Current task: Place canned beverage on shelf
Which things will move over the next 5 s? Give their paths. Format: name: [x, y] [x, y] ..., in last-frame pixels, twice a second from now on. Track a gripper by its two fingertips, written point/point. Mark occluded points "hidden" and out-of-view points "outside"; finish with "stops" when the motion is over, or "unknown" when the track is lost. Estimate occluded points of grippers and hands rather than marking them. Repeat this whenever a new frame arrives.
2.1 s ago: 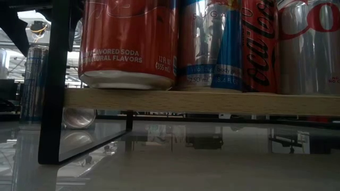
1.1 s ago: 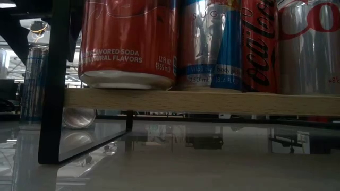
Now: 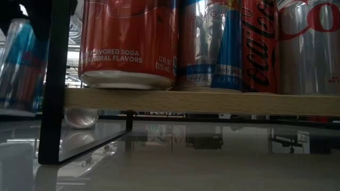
blue and silver Red Bull can: [24, 68] [32, 60] [40, 55] [31, 72] [28, 81] stops
robot's left gripper: [20, 53]/[42, 46] [35, 35]/[41, 16] [53, 40]/[42, 22] [48, 51]/[13, 36] [49, 62]/[13, 50] [49, 62]/[13, 50] [52, 64]/[6, 48] [44, 65]/[13, 47] [40, 66]/[24, 48] [42, 65]/[25, 47] [45, 64]/[36, 54]

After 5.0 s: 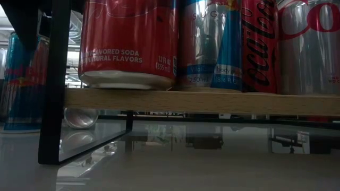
blue and silver Red Bull can: [26, 82] [19, 45] hidden hidden hidden hidden hidden hidden hidden hidden hidden
robot's left gripper: [45, 64]/[36, 54] [35, 32]/[23, 12] outside outside outside outside outside [183, 18]/outside [188, 29]/[190, 8] [190, 31]/[193, 11] [190, 31]/[193, 11]

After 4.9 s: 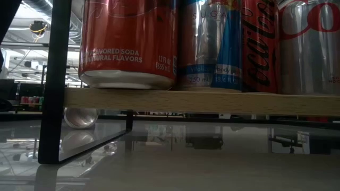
robot's left gripper: [190, 31]/[193, 11] [190, 32]/[193, 8] [189, 33]/[193, 3] [192, 13]/outside [183, 42]/[189, 28] [182, 48]/[186, 34] [185, 41]/[188, 24] [177, 29]/[180, 9] [116, 21]/[127, 6] [69, 56]/[93, 53] [63, 91]/[93, 90]

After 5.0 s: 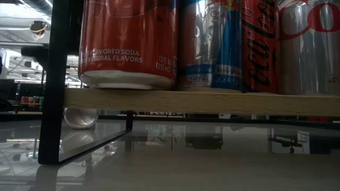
silver-bottomed can: [81, 112] [76, 112] [75, 112] [71, 112] hidden hidden hidden hidden hidden hidden hidden
robot's left gripper: [63, 91]/[93, 90] [68, 108]/[99, 103] [61, 119]/[92, 114] [75, 121]/[96, 116] [134, 91]/[147, 83] [168, 48]/[173, 38] [173, 35]/[174, 24] [176, 25]/[173, 15] [177, 22]/[173, 11] stops
robot's right gripper: outside outside outside outside outside outside outside outside/[168, 8] outside/[166, 11] [169, 4]/[164, 17] [169, 4]/[165, 13]

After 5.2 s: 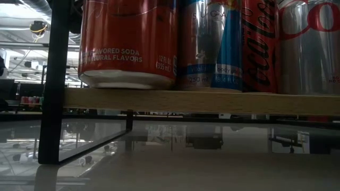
robot's left gripper: [177, 24]/[174, 13] [177, 28]/[175, 17] [176, 35]/[175, 24] [174, 34]/[173, 19] [162, 49]/[166, 37] [160, 58]/[163, 46] [160, 73]/[164, 62] [162, 83]/[165, 73] [164, 79]/[167, 69] [171, 58]/[170, 53] [171, 55]/[171, 54]
robot's right gripper: [169, 4]/[165, 13] [169, 5]/[165, 13] [178, 10]/[173, 18] [183, 16]/[179, 24] [180, 13]/[178, 23] [173, 25]/[174, 35] [179, 24]/[179, 36] [175, 34]/[176, 45] stops

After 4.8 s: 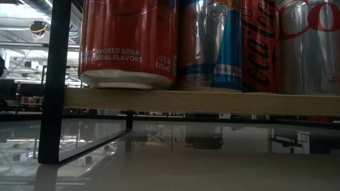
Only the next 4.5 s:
robot's left gripper: [171, 53]/[170, 51] [171, 73]/[171, 73] [175, 62]/[175, 62] [176, 57]/[176, 57] [178, 55]/[178, 55] [178, 54]/[178, 54] [178, 54]/[178, 54] [178, 53]/[178, 53] [178, 43]/[178, 43] [138, 14]/[138, 14]
robot's right gripper: [175, 33]/[175, 45] [175, 30]/[175, 44] [176, 32]/[176, 45] [176, 32]/[176, 45] [176, 32]/[176, 45] [177, 30]/[176, 45] [177, 27]/[176, 46] [175, 10]/[172, 34] outside/[179, 6] outside

